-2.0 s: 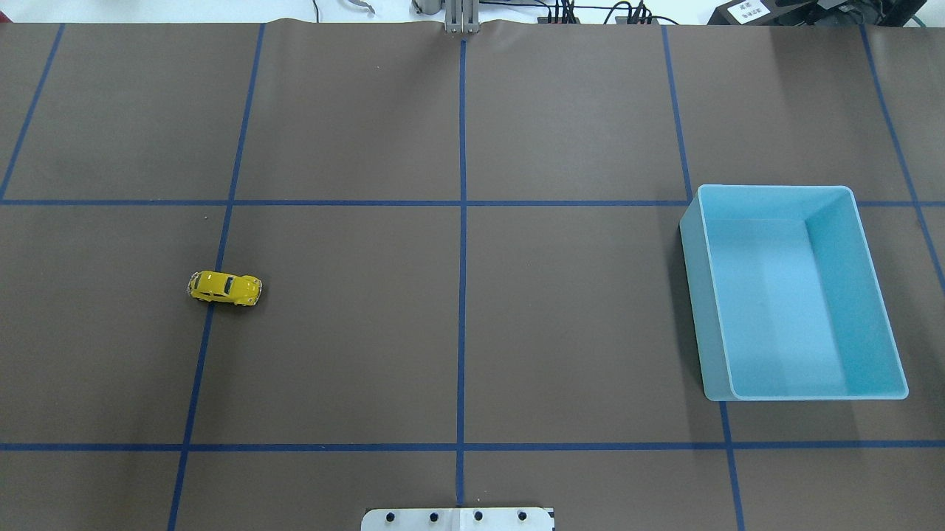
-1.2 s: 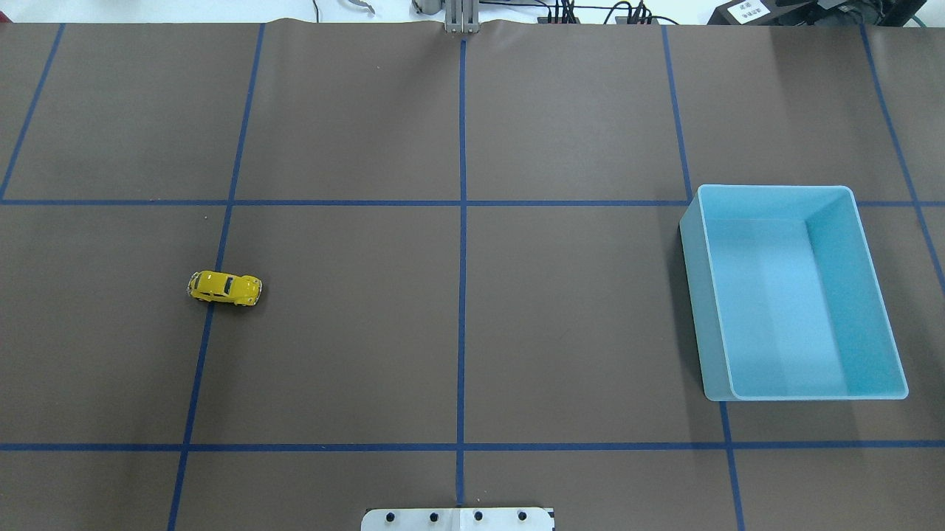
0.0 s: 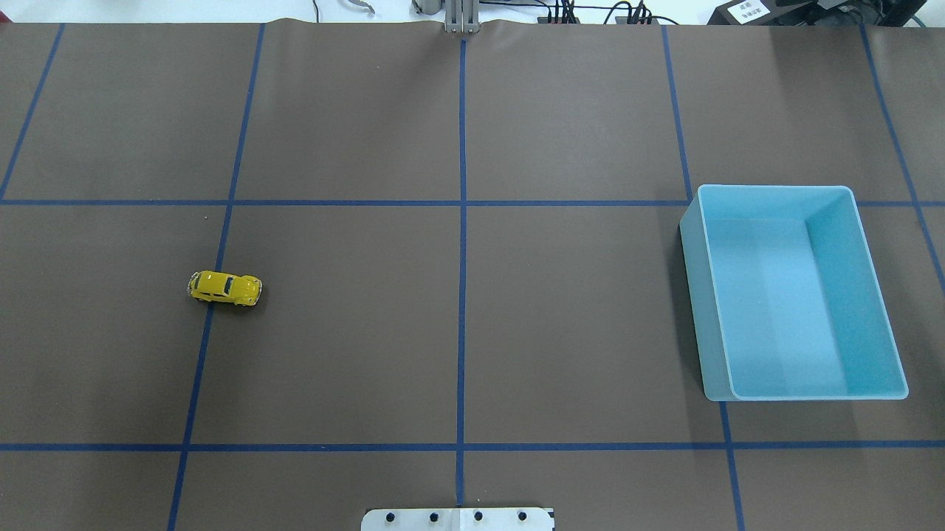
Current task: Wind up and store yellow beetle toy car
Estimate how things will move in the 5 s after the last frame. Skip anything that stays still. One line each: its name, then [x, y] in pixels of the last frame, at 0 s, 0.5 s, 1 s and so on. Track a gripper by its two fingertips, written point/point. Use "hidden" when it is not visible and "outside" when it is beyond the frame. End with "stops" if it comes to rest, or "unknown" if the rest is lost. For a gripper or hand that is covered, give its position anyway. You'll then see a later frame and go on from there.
robot's left gripper: outside outside/[14, 239] [111, 237]/[130, 287] [134, 236]/[124, 296] [164, 229]/[146, 287] [206, 249]/[197, 305] [237, 265]/[229, 319] [239, 274]/[230, 327] [239, 269]/[230, 322] [241, 268]/[232, 321] [246, 266]/[237, 318]

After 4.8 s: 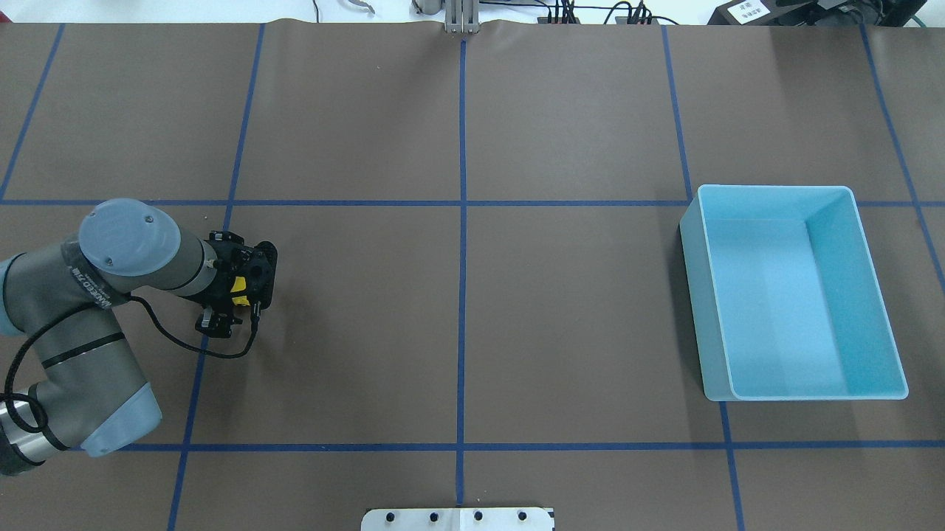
yellow beetle toy car: [224, 288] [224, 288] [224, 288] [224, 288] [223, 285] [242, 286] [251, 287] [249, 291] [248, 295] [247, 296] [237, 300]
robot's left gripper: [245, 266]/[236, 318] [247, 266]/[236, 317] [244, 278]/[239, 306] [240, 276]/[236, 304] [241, 270]/[240, 299] [262, 272]/[263, 301] [271, 276]/[272, 305] [270, 281]/[270, 309] [268, 282]/[268, 310] [266, 282]/[266, 310] [260, 285]/[259, 313]

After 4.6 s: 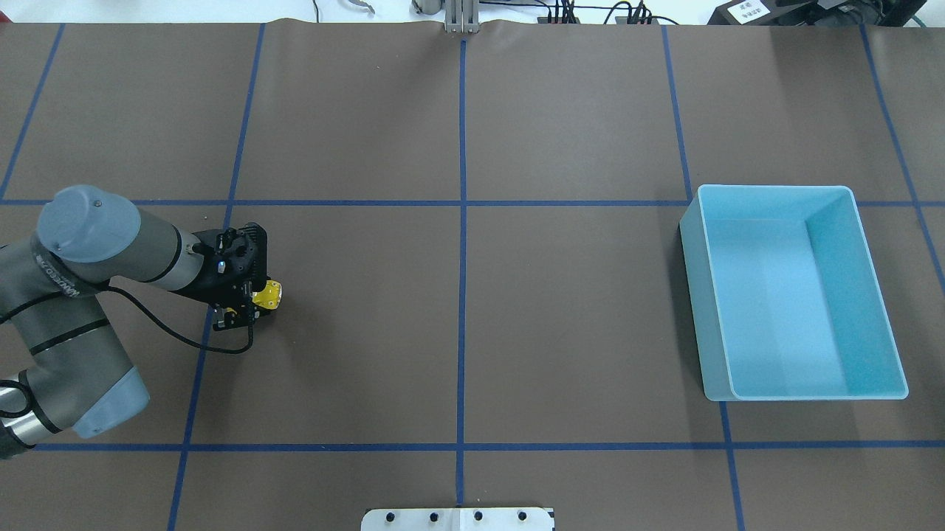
yellow beetle toy car: [247, 296] [236, 301] [225, 305] [213, 309] [200, 312] [188, 316] [174, 318] [161, 319] [152, 321] [144, 323] [136, 325]
robot's left gripper: [266, 282]/[265, 310] [258, 285]/[258, 313] [245, 291]/[244, 319] [231, 298]/[230, 327] [215, 303]/[213, 332] [208, 306]/[204, 335] [195, 308]/[191, 336] [182, 309]/[177, 338] [173, 311]/[168, 340] [170, 312]/[165, 341] [159, 315]/[154, 344]

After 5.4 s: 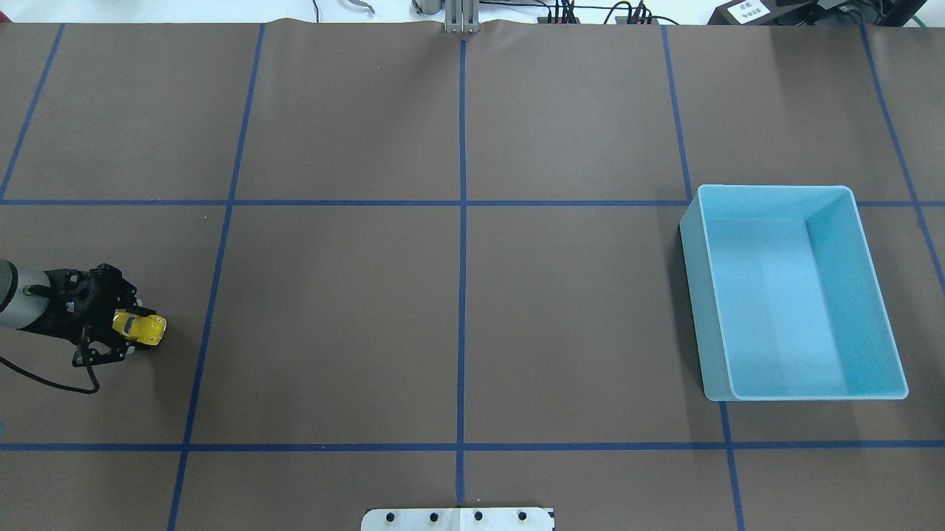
yellow beetle toy car: [130, 326] [174, 330] [415, 338] [660, 345] [657, 346] stops
robot's left gripper: [152, 316]/[147, 345] [139, 292]/[130, 339] [80, 256]/[76, 309] outside outside outside outside outside outside stops
robot's right gripper: outside outside outside outside outside outside [851, 186]/[898, 157] [736, 283]/[763, 230] [714, 326]/[716, 262] [680, 362]/[675, 302] [667, 380]/[660, 321]

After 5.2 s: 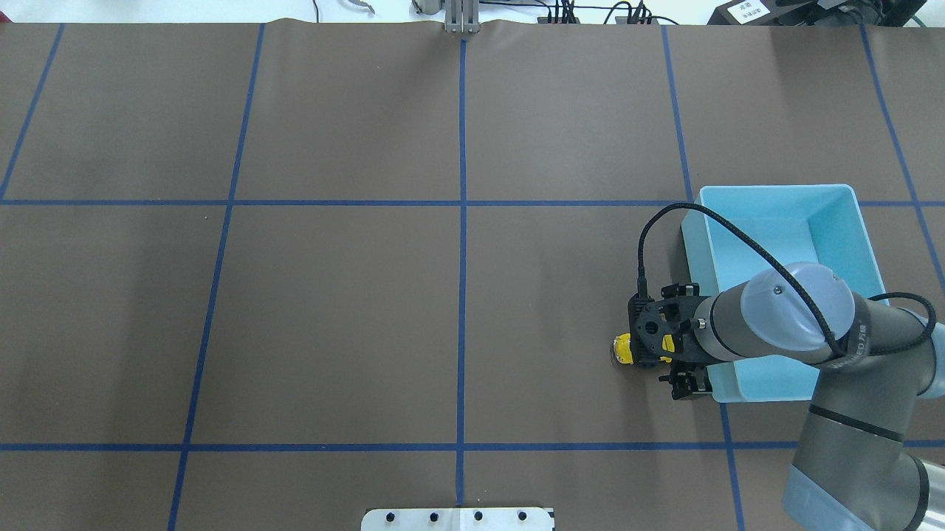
yellow beetle toy car: [651, 347] [651, 347] [651, 347] [651, 347] [648, 341] [633, 317] [628, 289] [663, 252] [751, 241] [794, 262] [782, 277]
robot's right gripper: [664, 373]/[658, 315] [659, 375]/[652, 318] [654, 383]/[647, 327] [656, 380]/[649, 324] [649, 362]/[645, 328] [636, 336]/[636, 309] [610, 301]/[611, 272] [665, 267]/[664, 234] [780, 249]/[771, 217] [809, 272]/[799, 242] [785, 282]/[778, 255]

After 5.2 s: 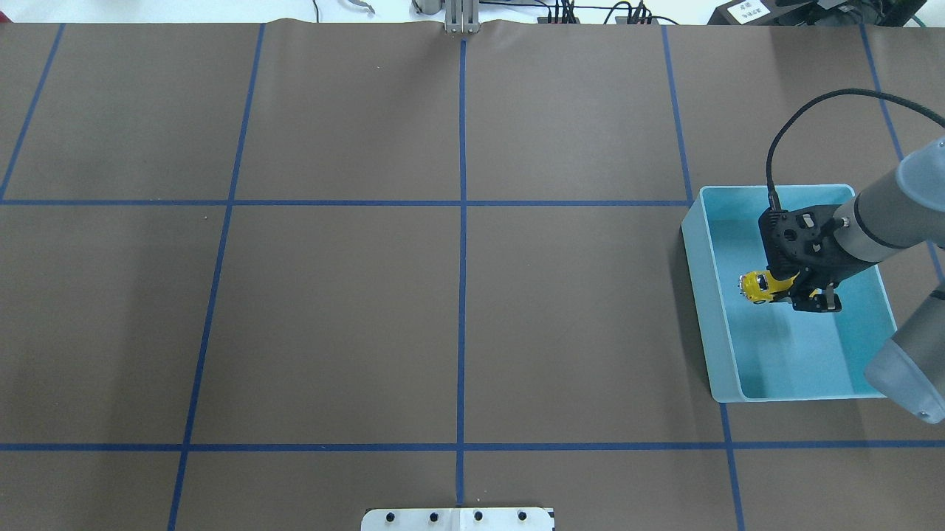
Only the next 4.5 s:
yellow beetle toy car: [777, 285] [770, 300] [765, 313] stops
robot's right gripper: [777, 295]/[771, 269] [773, 317]/[766, 291] [781, 329]/[770, 287] [794, 310]/[790, 252] [876, 248]/[906, 195] outside outside outside outside outside

